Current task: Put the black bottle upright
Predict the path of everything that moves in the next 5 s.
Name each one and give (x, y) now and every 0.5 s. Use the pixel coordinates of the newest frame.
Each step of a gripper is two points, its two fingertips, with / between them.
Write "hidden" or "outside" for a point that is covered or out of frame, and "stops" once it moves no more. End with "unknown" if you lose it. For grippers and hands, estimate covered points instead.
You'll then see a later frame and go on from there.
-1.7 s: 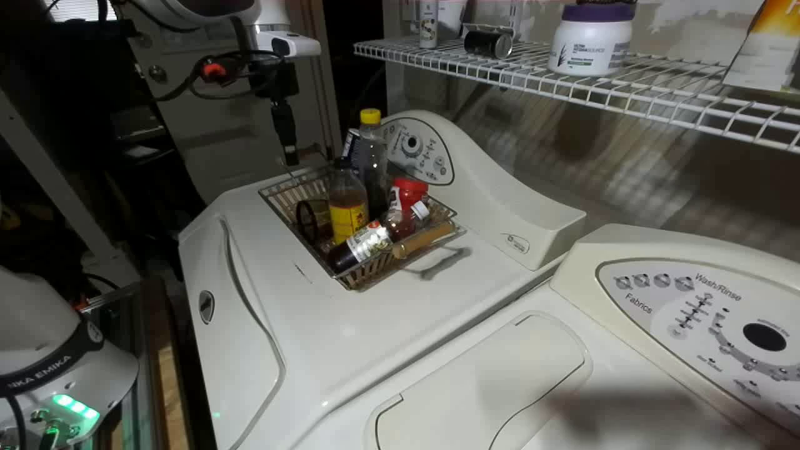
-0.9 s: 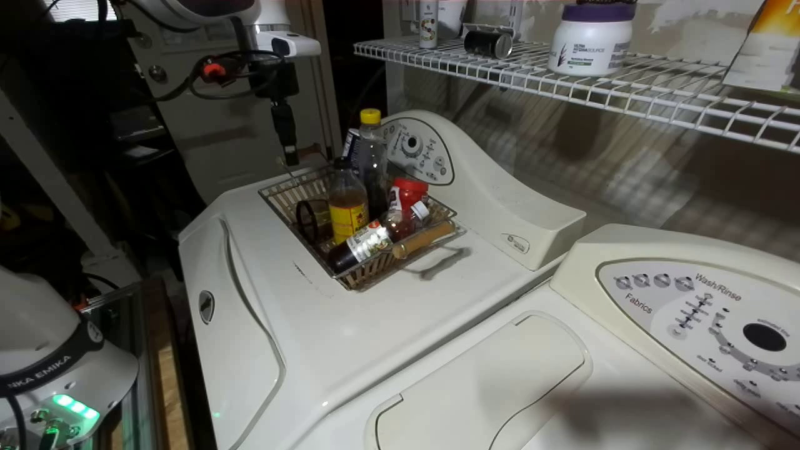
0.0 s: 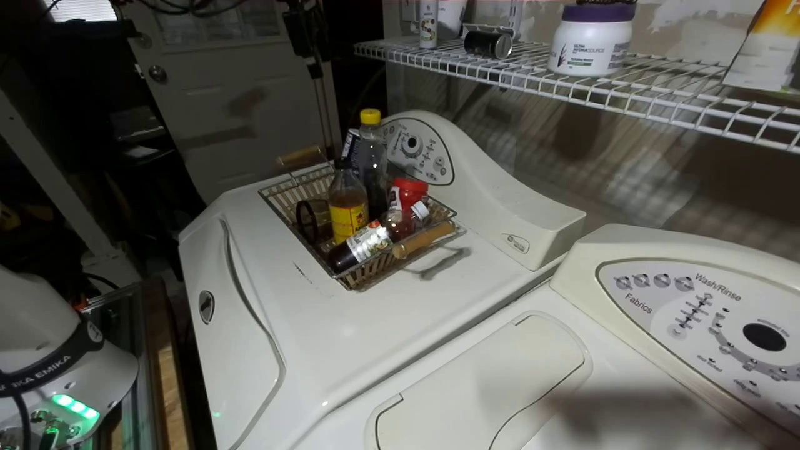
gripper: (318, 78)/(327, 62) (359, 46)/(378, 28) (358, 47)/(376, 29) (358, 47)/(376, 29) (380, 29)/(397, 13) (418, 3)/outside (447, 13)/outside (464, 15)/outside (468, 23)/(481, 8) (476, 28)/(489, 12) (476, 40)/(490, 22)

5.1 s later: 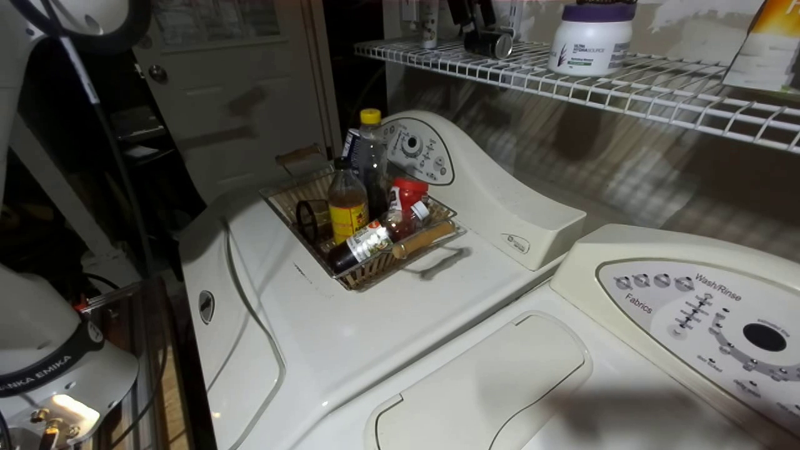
black bottle: (488, 44) (489, 44) (484, 44) (481, 38) (478, 24) (478, 22) (476, 22) (474, 25) stops
gripper: (476, 42)/(491, 23) (475, 51)/(489, 34) (479, 57)/(487, 49) (473, 48)/(483, 38) (467, 31)/(481, 19) (464, 26)/(482, 15) (463, 35)/(482, 27) (462, 35)/(482, 29) (458, 36)/(478, 31) stops

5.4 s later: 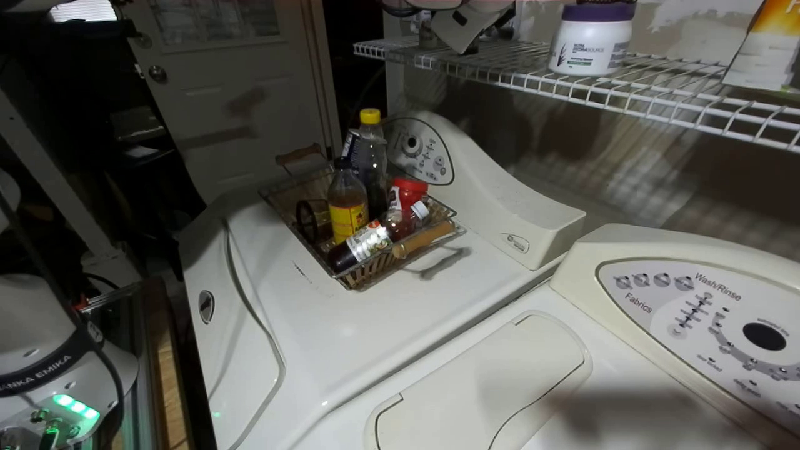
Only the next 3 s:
gripper: (448, 38)/(476, 34) (439, 42)/(483, 35) (436, 30)/(481, 19) (430, 42)/(474, 21) (421, 38)/(460, 6) (415, 20)/outside outside

